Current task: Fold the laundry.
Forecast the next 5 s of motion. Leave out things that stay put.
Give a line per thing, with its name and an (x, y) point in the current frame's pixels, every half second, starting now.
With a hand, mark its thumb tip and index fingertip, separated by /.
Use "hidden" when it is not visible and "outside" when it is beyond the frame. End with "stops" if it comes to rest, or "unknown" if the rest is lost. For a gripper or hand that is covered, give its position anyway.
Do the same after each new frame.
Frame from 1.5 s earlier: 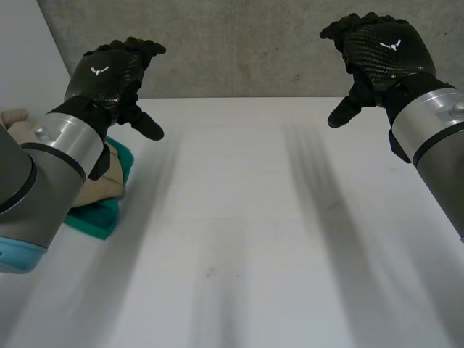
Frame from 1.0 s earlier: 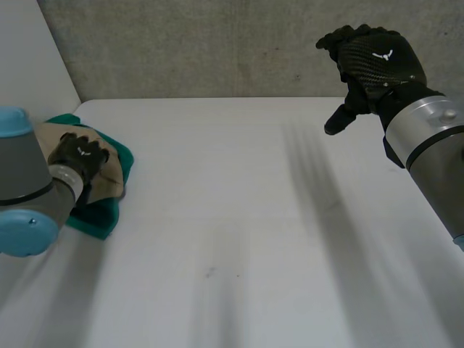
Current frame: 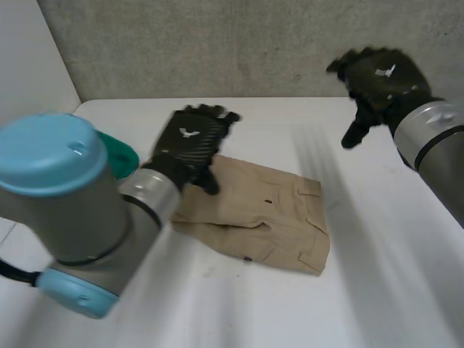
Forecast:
khaki shorts: (239, 210) (232, 211) (226, 213) (219, 214) (223, 215) (225, 213) (231, 204) (227, 196) (223, 189) (224, 147) (237, 180)
left robot hand: (215, 191)/(238, 117) (201, 171)/(219, 116) (187, 152)/(200, 114) (173, 133)/(181, 112) (159, 206)/(178, 140) (145, 298)/(169, 246) (149, 253)/(165, 219) (152, 201)/(164, 171) (156, 149)/(164, 123) outside (181, 113)/(184, 43)
right robot hand: (347, 144)/(328, 69) (337, 147)/(321, 89) (327, 150)/(313, 110) (318, 153)/(305, 130) (341, 199)/(315, 143) (327, 249)/(295, 208) (328, 230)/(304, 208) (318, 227)/(303, 204) (307, 223)/(302, 199) (353, 76)/(363, 60) (342, 88)/(344, 48)

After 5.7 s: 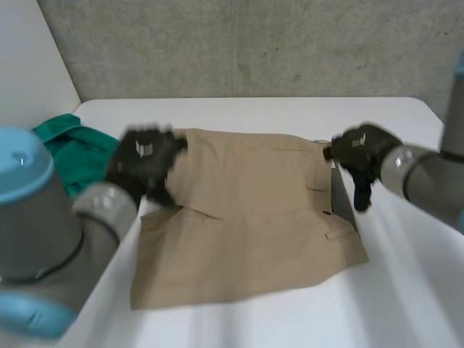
khaki shorts: (245, 216) (245, 212) (248, 198) (255, 214) (264, 231) (278, 207) (286, 196) (286, 196) (305, 198) (304, 199) (288, 211)
left robot hand: (171, 203)/(184, 144) (160, 323)/(182, 270) (166, 267)/(179, 235) (150, 264)/(165, 238) (142, 257)/(160, 231) (192, 162)/(204, 134) (207, 153)/(219, 101) (202, 196)/(215, 131) (200, 212)/(214, 142) (197, 204)/(211, 131) (230, 177)/(249, 102)
right robot hand: (361, 208)/(327, 154) (353, 278)/(320, 241) (350, 252)/(325, 220) (371, 250)/(348, 227) (393, 244)/(371, 228) (381, 193)/(366, 169) (369, 179)/(355, 140) (372, 221)/(359, 176) (408, 217)/(396, 185) (297, 193)/(286, 175) (295, 176)/(279, 119)

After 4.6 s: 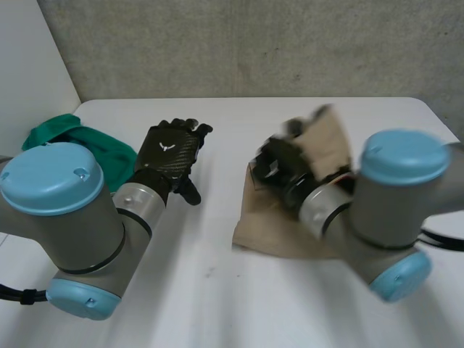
khaki shorts: (302, 199) (284, 214) (284, 214) (284, 214) (284, 214) (283, 198) (368, 148) (394, 149) (420, 150) (431, 150) (431, 150)
green towel: (82, 176) (82, 176) (82, 176) (82, 176) (82, 176) (82, 176) (82, 176) (82, 176) (82, 176) (82, 176) (203, 181)
left robot hand: (196, 202)/(210, 128) (238, 170)/(258, 95) (257, 237)/(263, 183) (252, 199)/(289, 117) (243, 210)/(276, 130) (244, 212)/(275, 133) (244, 212)/(275, 133) (195, 180)/(216, 104) (146, 148)/(157, 75) (86, 160)/(95, 126) (195, 175)/(208, 122)
right robot hand: (267, 189)/(255, 173) (302, 173)/(285, 105) (316, 235)/(300, 186) (355, 234)/(350, 175) (320, 253)/(316, 199) (321, 205)/(321, 181) (405, 150)/(408, 132) (378, 144)/(370, 106) (351, 138)/(332, 81) (301, 222)/(266, 161) (328, 225)/(300, 162)

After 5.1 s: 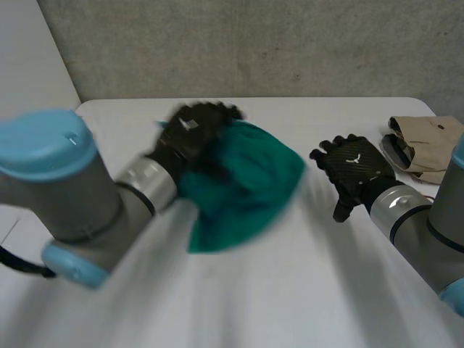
green towel: (233, 183) (272, 213) (270, 209) (256, 200) (233, 173) (243, 138) (236, 203) (231, 194) (224, 195) (218, 192) (205, 177)
left robot hand: (226, 176)/(240, 115) (195, 204)/(213, 139) (190, 176)/(205, 139) (178, 140)/(189, 119) (154, 86)/(162, 61) (121, 36)/(133, 6) (167, 148)/(174, 129) (157, 125)/(164, 107) (157, 129)/(163, 110) (149, 125)/(155, 105) (119, 95)/(127, 74)
right robot hand: (339, 218)/(312, 154) (349, 210)/(327, 150) (345, 214)/(320, 159) (345, 236)/(317, 181) (347, 233)/(325, 187) (372, 133)/(352, 110) (310, 185)/(284, 138) (325, 276)/(297, 221) (280, 262)/(258, 212) (281, 234)/(268, 201) (355, 188)/(341, 153)

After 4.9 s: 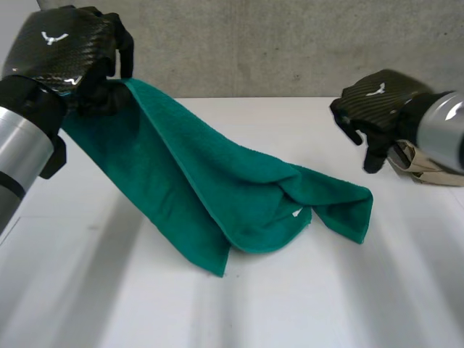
green towel: (207, 178) (199, 174) (202, 170) (200, 174) (212, 183) (265, 204) (265, 191) (265, 178) (265, 173) (263, 170) (259, 174)
left robot hand: (120, 98)/(127, 76) (117, 83)/(125, 64) (136, 78)/(144, 58) (120, 85)/(126, 66) (115, 103)/(121, 86) (145, 155)/(156, 137) (135, 160)/(144, 140) (124, 164)/(132, 144) (121, 168)/(128, 146) (119, 168)/(126, 147) (124, 166)/(132, 144)
right robot hand: (370, 169)/(358, 141) (291, 266)/(275, 200) (247, 260)/(246, 196) (313, 218)/(302, 179) (364, 181)/(345, 163) (354, 173)/(337, 155) (345, 196)/(329, 162) (337, 220)/(320, 169) (352, 240)/(338, 184) (370, 229)/(361, 197) (374, 205)/(365, 187)

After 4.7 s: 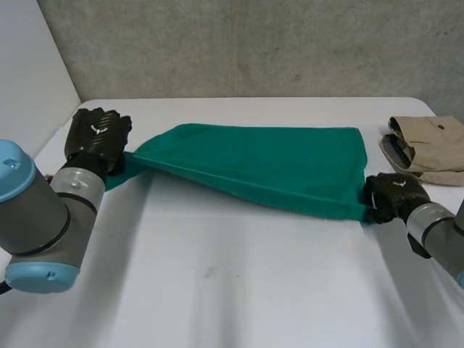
green towel: (262, 168) (257, 178) (252, 187) (246, 196) (246, 196) (246, 196) (262, 199) (294, 205) (264, 212) (257, 214) (260, 214)
left robot hand: (117, 168)/(125, 147) (129, 165)/(137, 142) (140, 161)/(150, 136) (151, 157)/(162, 130) (139, 166)/(152, 99) (125, 204)/(134, 141) (126, 207)/(136, 144) (133, 202)/(144, 136) (141, 197)/(154, 129) (191, 209)/(207, 155) (208, 214)/(226, 161)
right robot hand: (375, 217)/(367, 201) (373, 197)/(363, 178) (371, 178)/(360, 154) (370, 159)/(357, 131) (399, 191)/(381, 133) (388, 236)/(373, 194) (415, 217)/(404, 197) (353, 164)/(327, 133) (213, 205)/(188, 177) (275, 235)/(261, 213) (321, 225)/(310, 204)

